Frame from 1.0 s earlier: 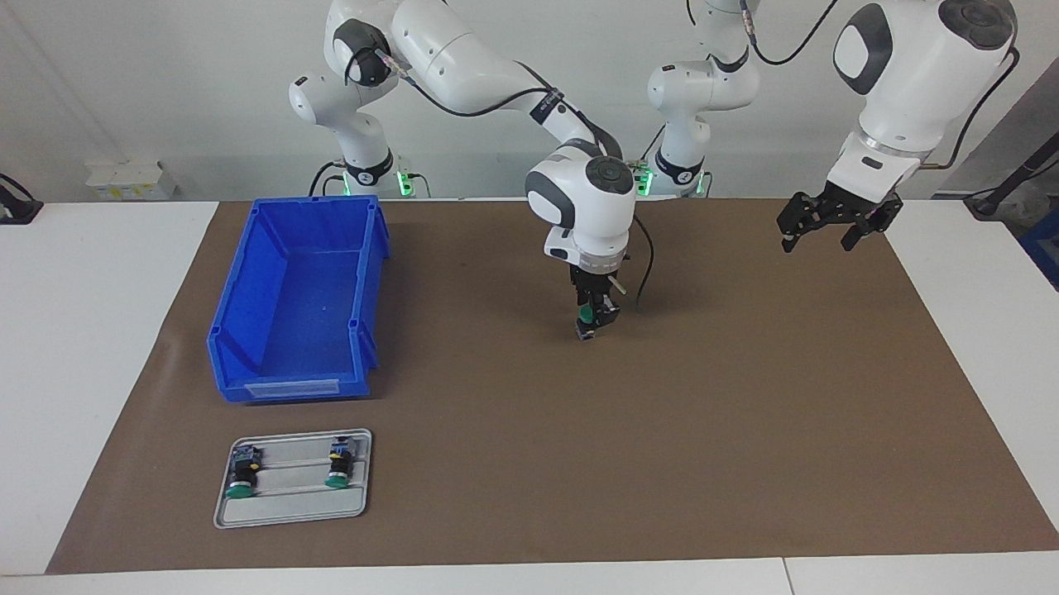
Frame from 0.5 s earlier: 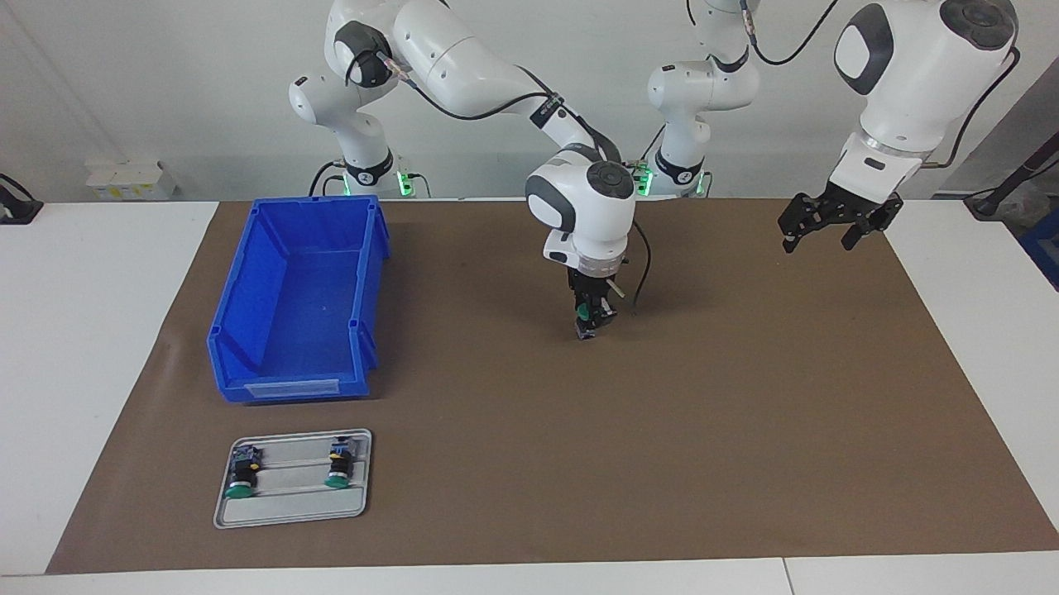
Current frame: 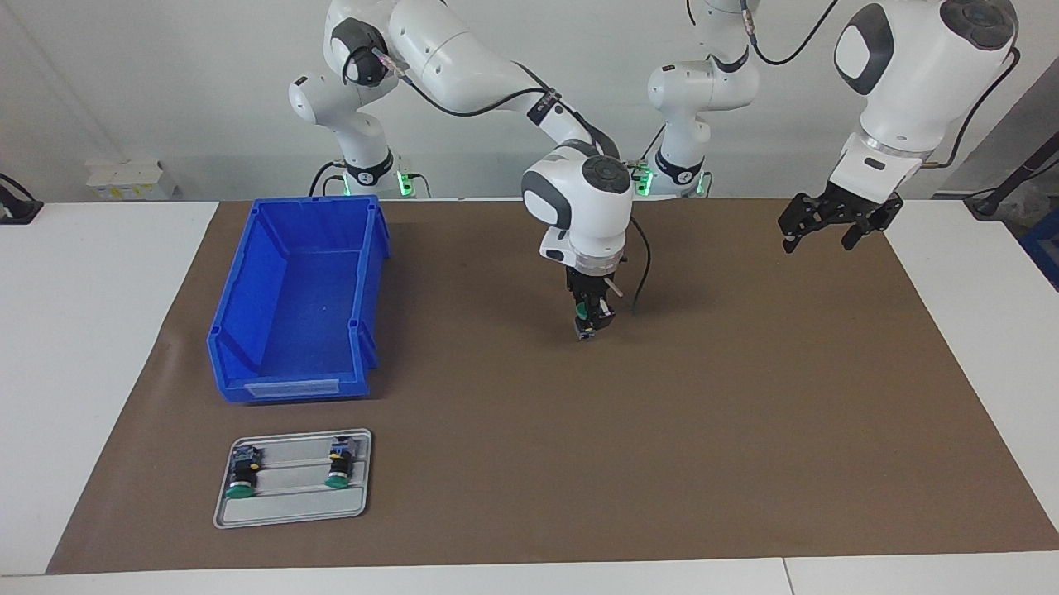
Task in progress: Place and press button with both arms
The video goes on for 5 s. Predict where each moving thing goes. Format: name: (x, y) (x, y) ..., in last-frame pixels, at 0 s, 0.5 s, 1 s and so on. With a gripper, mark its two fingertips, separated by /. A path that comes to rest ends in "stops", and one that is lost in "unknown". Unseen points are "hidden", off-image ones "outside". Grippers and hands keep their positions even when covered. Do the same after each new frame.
green push button: (582, 321) (527, 313) (456, 306) (377, 305) (339, 317) (321, 334) (304, 351) stops
robot's right gripper: (581, 315)/(589, 328) (528, 308)/(538, 320) (449, 297)/(462, 308) (357, 298)/(374, 306) (292, 316)/(311, 319) (288, 336)/(306, 337) (296, 348)/(314, 347) (296, 355)/(314, 354) (283, 354)/(325, 352) (258, 320)/(308, 324) (223, 266)/(278, 272)

